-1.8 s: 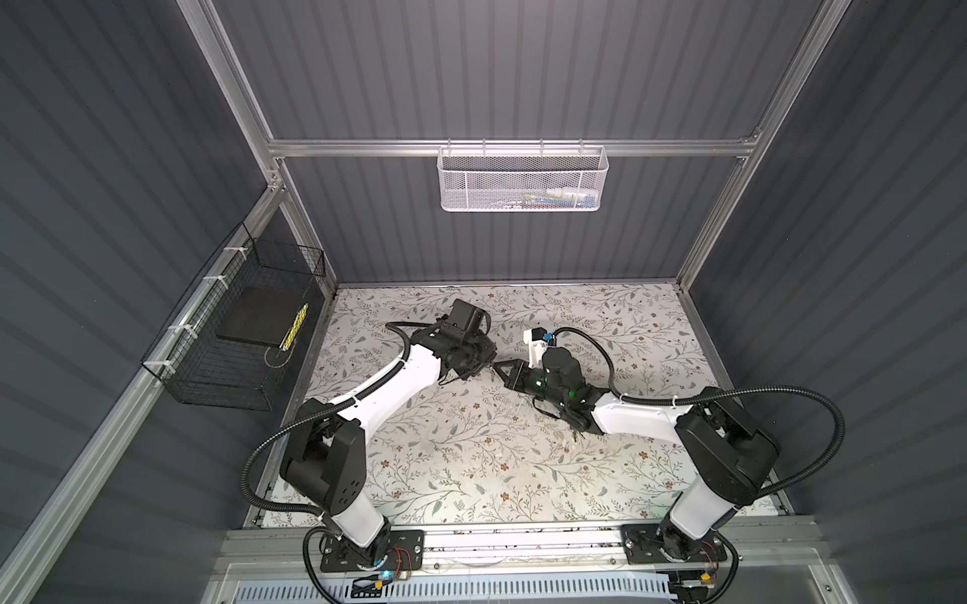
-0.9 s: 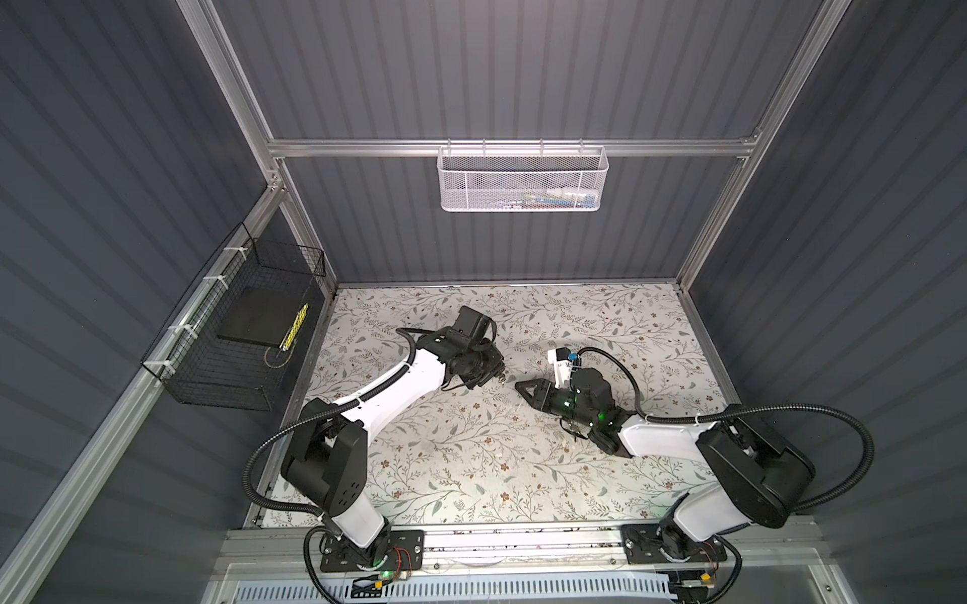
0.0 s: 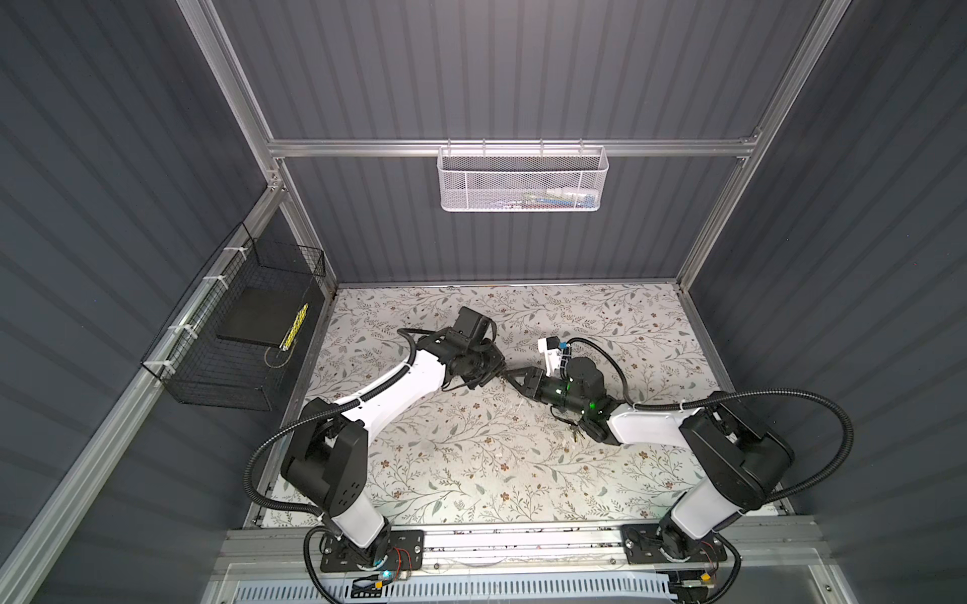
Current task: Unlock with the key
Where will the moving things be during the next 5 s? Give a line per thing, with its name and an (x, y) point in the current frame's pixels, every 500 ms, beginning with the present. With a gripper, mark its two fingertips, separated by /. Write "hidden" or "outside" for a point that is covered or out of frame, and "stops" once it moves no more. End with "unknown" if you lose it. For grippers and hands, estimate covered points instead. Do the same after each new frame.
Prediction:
robot's left gripper: (496, 373)/(505, 365) (497, 373)/(505, 364) (497, 372)/(505, 364) (497, 369)/(505, 361) (498, 366)/(506, 358) (499, 361)/(507, 352) (499, 357)/(507, 348) (502, 354)/(509, 345) (498, 365)/(506, 356) stops
robot's right gripper: (504, 374)/(508, 376) (503, 374)/(505, 376) (503, 374)/(504, 375) (504, 371)/(505, 372) (505, 368)/(505, 368) (505, 363)/(506, 363) (506, 359)/(507, 360) (509, 357)/(509, 357) (515, 372)/(519, 374) (519, 379)/(528, 380) (509, 372)/(520, 371)

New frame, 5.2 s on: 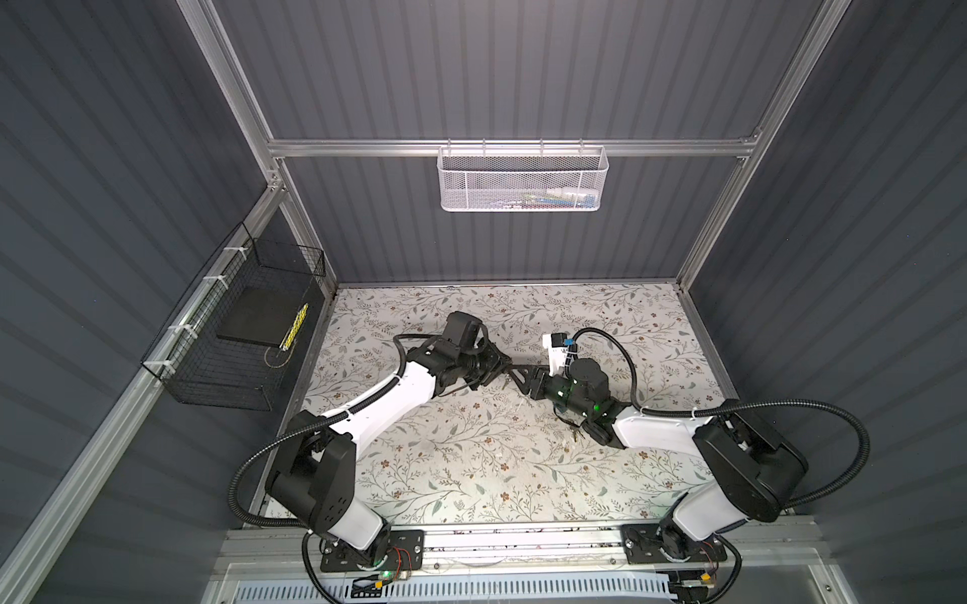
black padlock: (506, 365) (507, 363) (510, 363) (519, 365) (531, 369) (530, 378) (530, 379) (529, 379) (530, 379) (527, 376) (502, 393)
robot's left gripper: (502, 369)/(510, 360) (505, 366)/(512, 357) (502, 368)/(514, 353) (487, 365)/(504, 349) (493, 362)/(510, 354) (507, 370)/(521, 366) (509, 373)/(523, 369) (509, 374)/(520, 371) (508, 375)/(519, 372) (483, 364)/(499, 360) (481, 365)/(497, 359)
robot's right gripper: (507, 368)/(518, 368) (502, 363)/(510, 363) (503, 362)/(506, 362) (519, 370)/(521, 370) (533, 376)/(534, 376) (530, 384)/(530, 383) (530, 384)/(530, 383) (532, 384)/(532, 383) (532, 383)/(532, 382) (532, 379)/(533, 378) (502, 396)/(504, 396)

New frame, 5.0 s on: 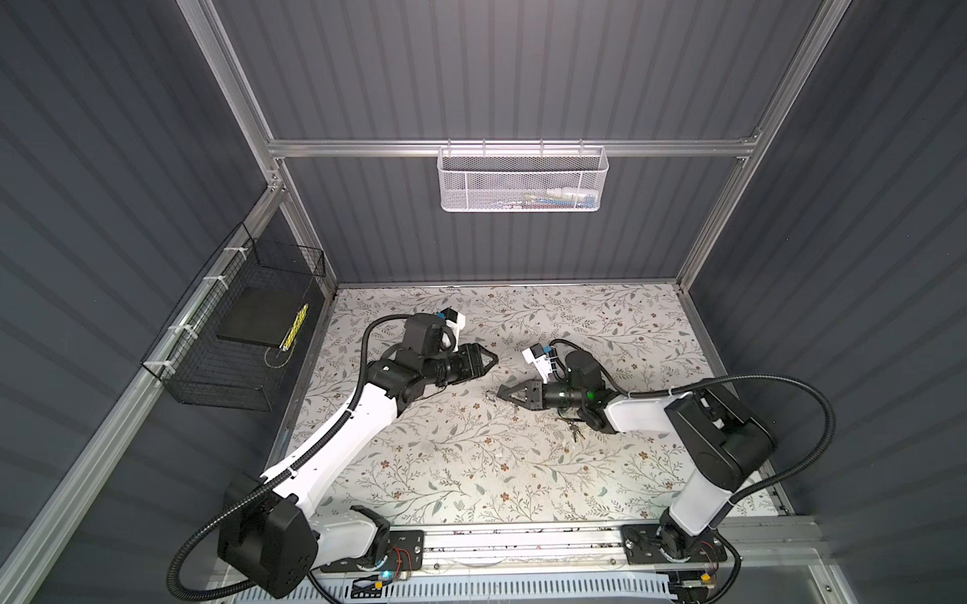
black padlock: (502, 393) (481, 396) stops
robot's left gripper: (481, 365)/(497, 359) (483, 367)/(498, 361) (483, 368)/(498, 361) (483, 367)/(498, 360) (483, 368)/(498, 361) (484, 379)/(499, 371) (488, 384)/(502, 376) (494, 387)/(508, 379) stops
robot's right gripper: (502, 396)/(504, 396) (479, 397)/(481, 398) (479, 398)/(482, 399) (483, 392)/(490, 394) (516, 385)/(526, 386) (546, 391)/(558, 392) (564, 403)/(577, 405) (568, 421)/(580, 423) (569, 425)/(579, 427) (563, 422)/(567, 422) (561, 421)/(562, 421)

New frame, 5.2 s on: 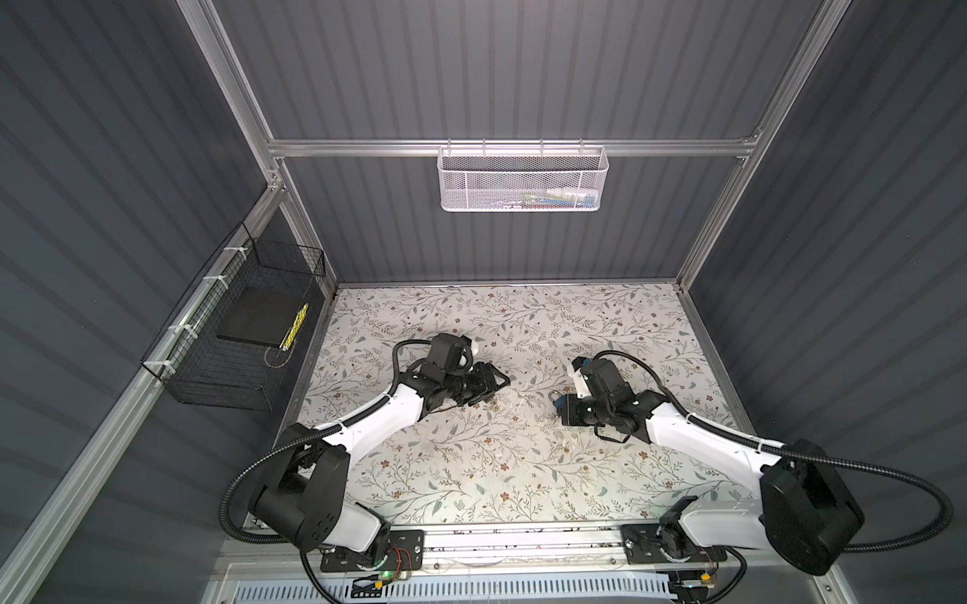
robot's left gripper: (496, 390)/(509, 382) (513, 370)/(524, 364) (527, 361)/(535, 361) (542, 375)/(549, 379) (542, 381)/(544, 381) (536, 381)/(544, 383) (540, 370)/(548, 375) (548, 373)/(553, 376) (548, 375)/(550, 376) (546, 379)/(546, 379) (544, 381)/(544, 381)
robot's right gripper: (558, 410)/(559, 410) (555, 377)/(555, 377) (544, 363)/(545, 363) stops

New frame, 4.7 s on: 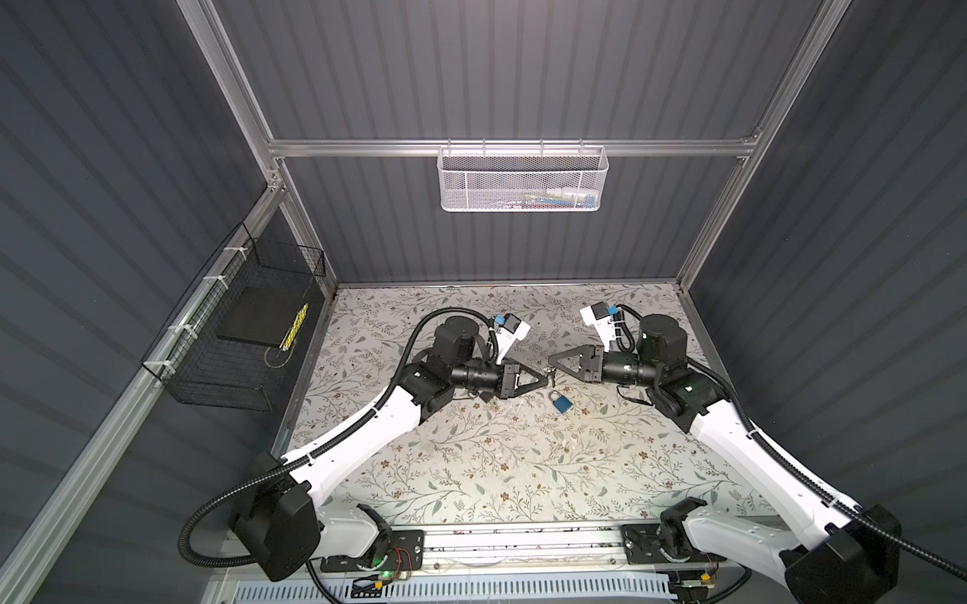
small keys on a ring: (551, 374) (550, 377) (549, 388) (549, 395) (550, 391) (549, 382) (548, 373) (547, 363) (547, 360) (549, 372) (551, 383)
robot's left gripper: (545, 380)/(545, 381) (544, 380)/(544, 380) (540, 393)/(540, 393) (545, 398)/(545, 398) (545, 401)/(545, 401) (535, 393)/(541, 396) (520, 361)/(529, 359) (539, 357)/(544, 356) (545, 352)/(546, 352) (546, 351)/(547, 351) (543, 379)/(543, 379)
robot's right gripper: (549, 360)/(550, 360) (554, 366)/(557, 366) (556, 380)/(559, 379) (550, 384)/(550, 383) (548, 394)/(548, 393) (551, 388)/(551, 387) (556, 365)/(556, 365) (553, 353)/(553, 354) (552, 352)/(552, 352) (560, 362)/(562, 362) (556, 374)/(558, 373)

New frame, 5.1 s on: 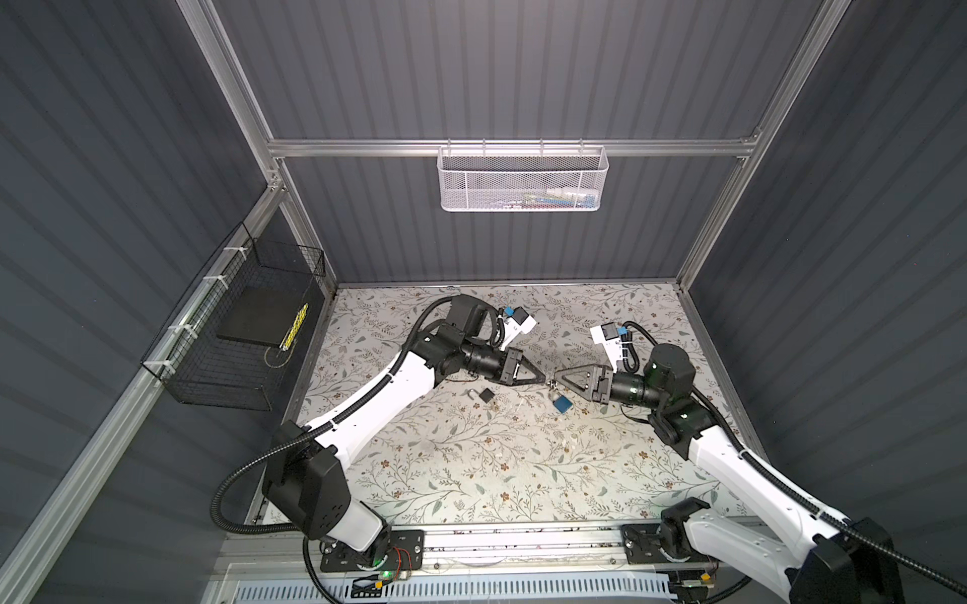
small keys on a ring: (551, 384) (551, 386) (551, 388) (539, 379) (517, 355) (527, 350) (538, 352) hidden hidden (530, 358) (532, 353)
robot's left gripper: (544, 380)/(544, 380) (546, 382)/(546, 382) (547, 381)/(547, 381) (521, 361)/(529, 360) (506, 357)/(516, 349) (516, 356)/(527, 346) (530, 353)/(539, 345) (534, 351)/(537, 348) (535, 349)/(536, 349) (526, 345)/(526, 345) (524, 339)/(525, 339)
robot's right gripper: (555, 376)/(557, 375) (552, 385)/(552, 384) (552, 390)/(552, 390) (559, 381)/(560, 381) (557, 370)/(558, 369) (544, 359)/(546, 358) (541, 358)/(542, 357) (537, 359)/(539, 358) (537, 360)/(542, 357) (563, 353)/(575, 349) (558, 347)/(566, 348)

